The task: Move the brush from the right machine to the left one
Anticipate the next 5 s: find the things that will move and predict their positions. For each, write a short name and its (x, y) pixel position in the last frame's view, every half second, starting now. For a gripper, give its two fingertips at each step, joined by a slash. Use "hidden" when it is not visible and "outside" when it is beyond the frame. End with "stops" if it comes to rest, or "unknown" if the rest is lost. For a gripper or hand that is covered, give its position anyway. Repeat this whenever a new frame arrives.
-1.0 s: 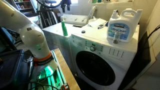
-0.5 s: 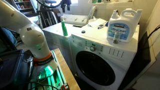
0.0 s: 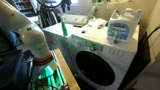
blue scrub brush: (104, 25) (104, 25) (104, 25) (104, 25) (104, 25) (104, 25) (104, 25) (104, 25) (104, 25) (104, 25) (104, 20)
gripper: (69, 11)/(65, 13) (86, 6)/(80, 9) (94, 10)/(89, 11) (100, 14)/(95, 14) (105, 22)/(99, 22) (104, 25)/(99, 25) (103, 27)/(99, 26) (102, 27)/(100, 27) (103, 27)/(99, 27) (102, 27)/(100, 27) (103, 16)/(101, 16)

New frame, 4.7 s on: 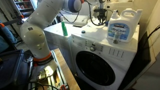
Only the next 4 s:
blue scrub brush: (104, 23) (103, 17) (100, 15) (93, 13) (85, 13) (77, 16) (71, 18) (69, 20) (72, 23)
gripper: (102, 24)/(100, 24) (102, 11)/(100, 11) (100, 7)/(98, 7) (93, 3)/(91, 4) (83, 4)/(81, 4) (76, 7)/(74, 7) (69, 10)/(67, 11) (68, 14)/(66, 14) (75, 20)/(72, 20)

